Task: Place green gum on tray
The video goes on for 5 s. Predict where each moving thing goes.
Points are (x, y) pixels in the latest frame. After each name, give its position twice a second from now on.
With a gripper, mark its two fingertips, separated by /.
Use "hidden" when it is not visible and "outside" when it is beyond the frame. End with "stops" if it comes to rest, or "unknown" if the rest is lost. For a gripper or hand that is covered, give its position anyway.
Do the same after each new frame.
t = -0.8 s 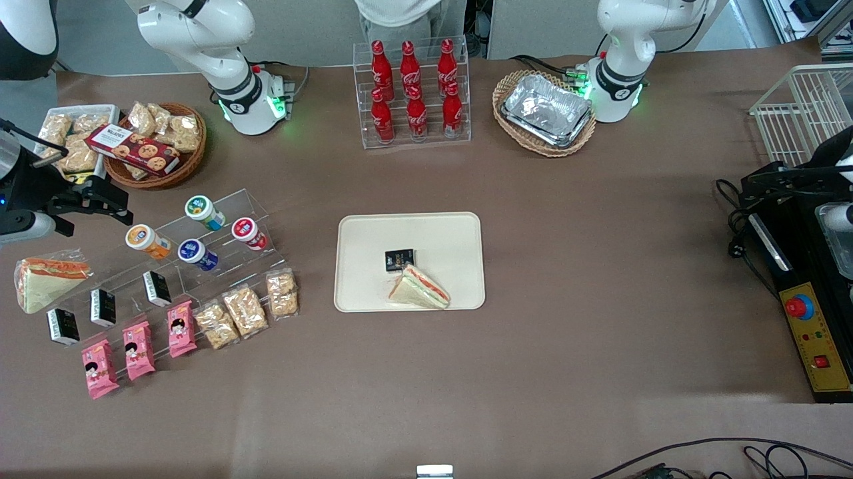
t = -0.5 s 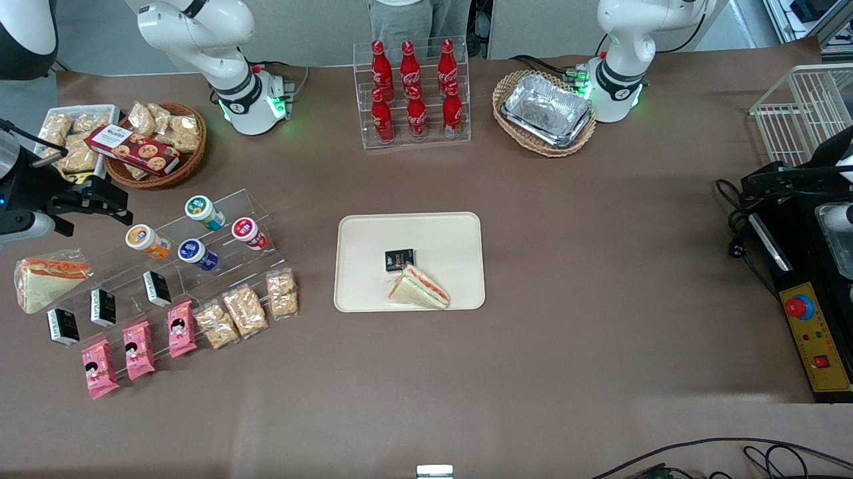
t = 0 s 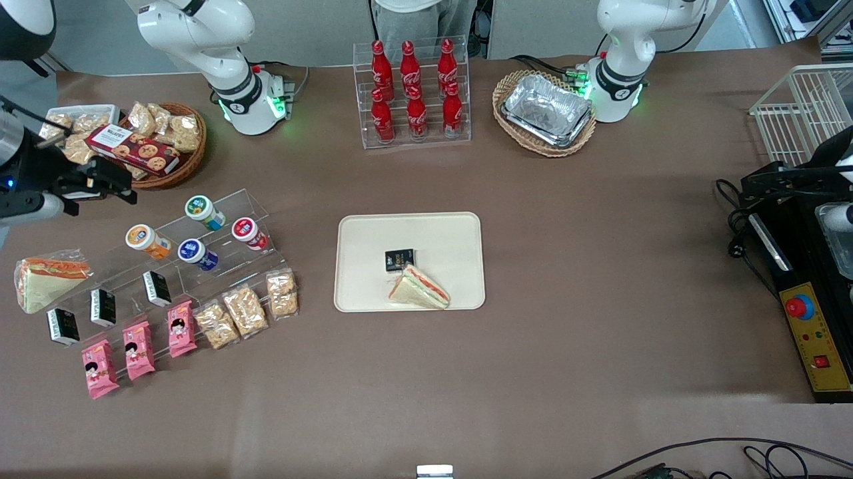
green gum bottle: (204, 212) (204, 212) (204, 212) (204, 212) (204, 212) (204, 212) (204, 212) (189, 206) (162, 194) (192, 195) (280, 207)
gripper: (83, 210)/(135, 199) (108, 183)/(157, 173) (144, 204)/(188, 196) (170, 218)/(210, 210) (181, 216)/(219, 209) (183, 209)/(220, 202) (192, 210)/(215, 206) (178, 205)/(202, 200) (140, 184)/(168, 179) (173, 188)/(202, 184) (265, 195)/(292, 196)

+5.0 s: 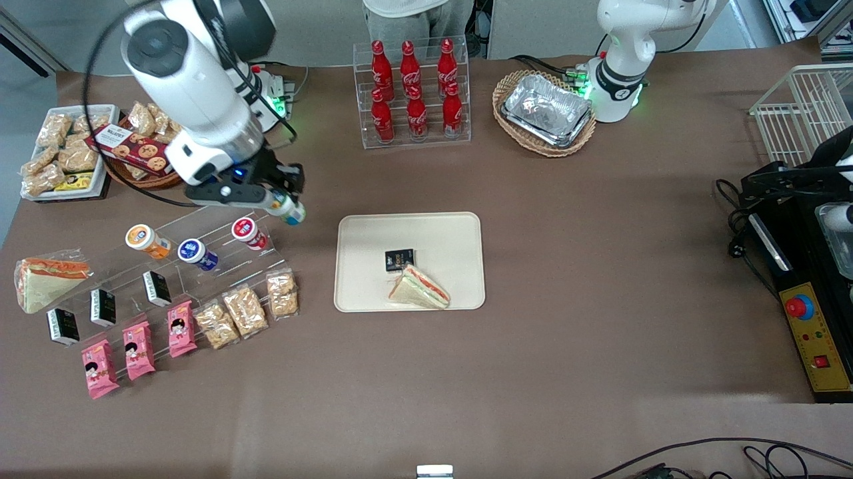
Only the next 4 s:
green gum bottle: (284, 208) (323, 225) (355, 240) stops
gripper: (268, 197)/(295, 198) (331, 219)/(353, 223) (343, 231)/(363, 236) (344, 233)/(364, 239) (338, 231)/(370, 240) (322, 221)/(358, 229) (277, 180)/(325, 186) (165, 215)/(216, 214) (93, 223)/(143, 216)

